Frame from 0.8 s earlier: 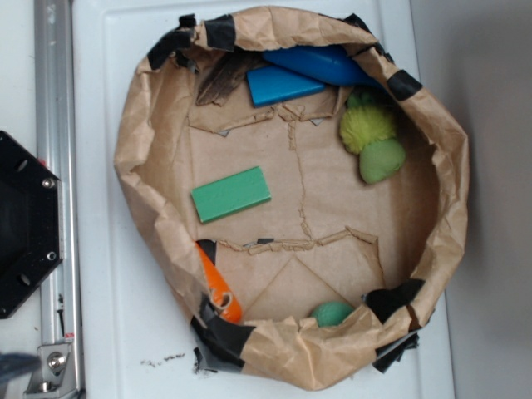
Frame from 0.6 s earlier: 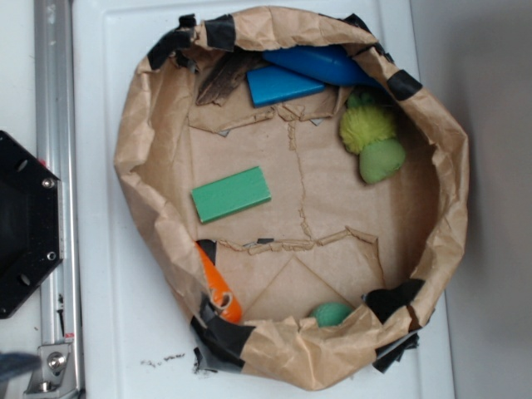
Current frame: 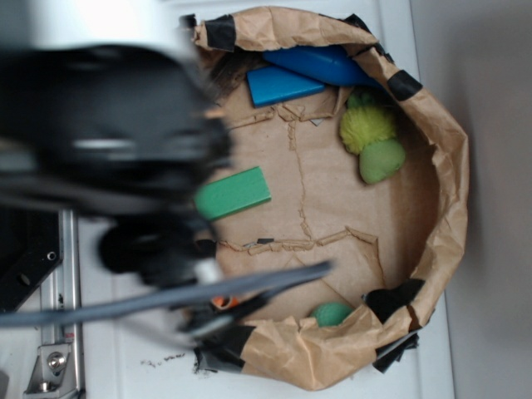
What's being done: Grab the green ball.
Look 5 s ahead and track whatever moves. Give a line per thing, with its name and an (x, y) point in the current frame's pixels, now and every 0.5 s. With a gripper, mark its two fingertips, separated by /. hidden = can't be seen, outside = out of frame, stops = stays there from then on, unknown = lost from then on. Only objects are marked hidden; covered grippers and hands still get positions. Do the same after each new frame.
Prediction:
green ball: (333, 325) (333, 326) (332, 331) (325, 338) (322, 337) (330, 327) (337, 322) (342, 324) (339, 329) (317, 330) (288, 315)
black robot gripper: (141, 212)/(187, 262) (285, 220)/(337, 269) (287, 274)/(340, 303) (292, 323)/(336, 331) (288, 317)/(300, 318) (277, 236)/(291, 242) (285, 195)/(320, 211) (302, 244)/(358, 264) (309, 297)/(352, 308) (298, 302)/(317, 308) (270, 249)/(281, 256)

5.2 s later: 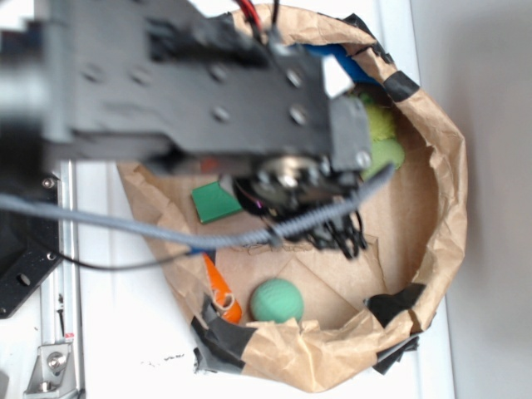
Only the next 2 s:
green ball: (277, 303) (290, 312) (284, 310) (286, 323) (265, 316)
black robot gripper: (258, 204)/(271, 212) (254, 196)/(289, 216) (264, 257)/(320, 293) (262, 302)/(314, 320) (256, 293)/(277, 322)

